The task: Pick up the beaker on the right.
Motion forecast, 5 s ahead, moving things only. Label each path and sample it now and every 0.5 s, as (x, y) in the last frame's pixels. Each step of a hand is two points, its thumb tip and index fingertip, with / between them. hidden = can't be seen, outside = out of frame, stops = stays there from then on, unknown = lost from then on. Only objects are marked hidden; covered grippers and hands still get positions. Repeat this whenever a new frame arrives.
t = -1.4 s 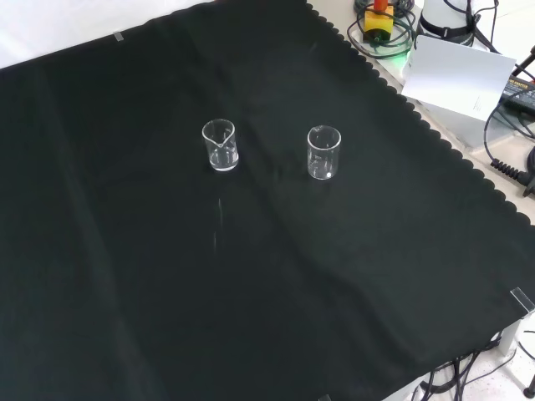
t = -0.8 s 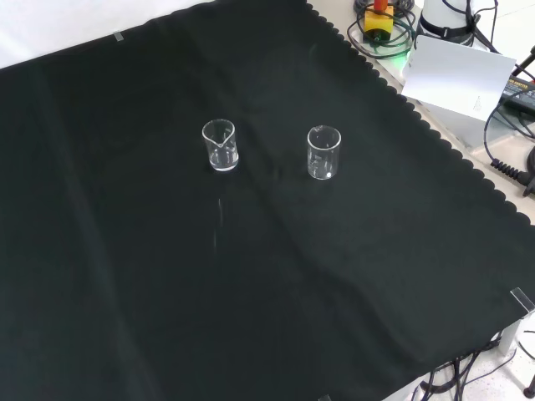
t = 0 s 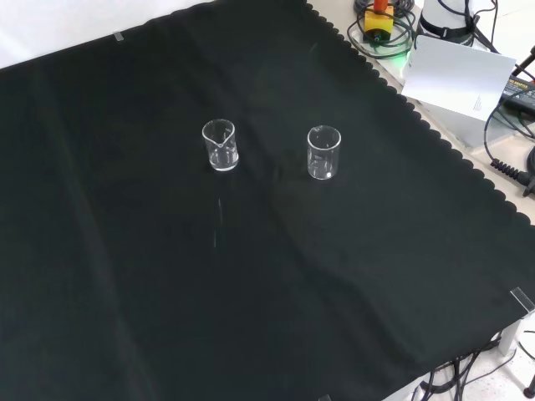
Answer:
white robot hand: outside outside (246, 33)/(185, 23) (242, 49)/(178, 39) (237, 65)/(174, 57) (237, 84)/(175, 77) (246, 100)/(185, 97) (250, 112)/(190, 110) (247, 120)/(187, 118) (247, 130)/(186, 129) (242, 134)/(182, 132)

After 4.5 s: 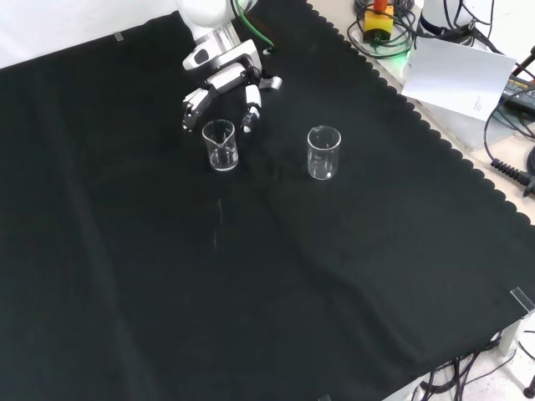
clear glass beaker: (221, 145) (221, 145) (221, 145) (222, 147) (224, 148) (225, 149) (225, 149) (225, 149) (228, 148) (234, 150) (218, 124)
white robot hand: (247, 130)/(186, 129) (242, 134)/(182, 132) (246, 135)/(186, 138) (246, 136)/(188, 139) (246, 137)/(190, 140) (247, 138)/(193, 143) (249, 144)/(195, 149) (250, 151)/(197, 156) (249, 151)/(204, 157) (256, 154)/(217, 159) (240, 130)/(199, 130)

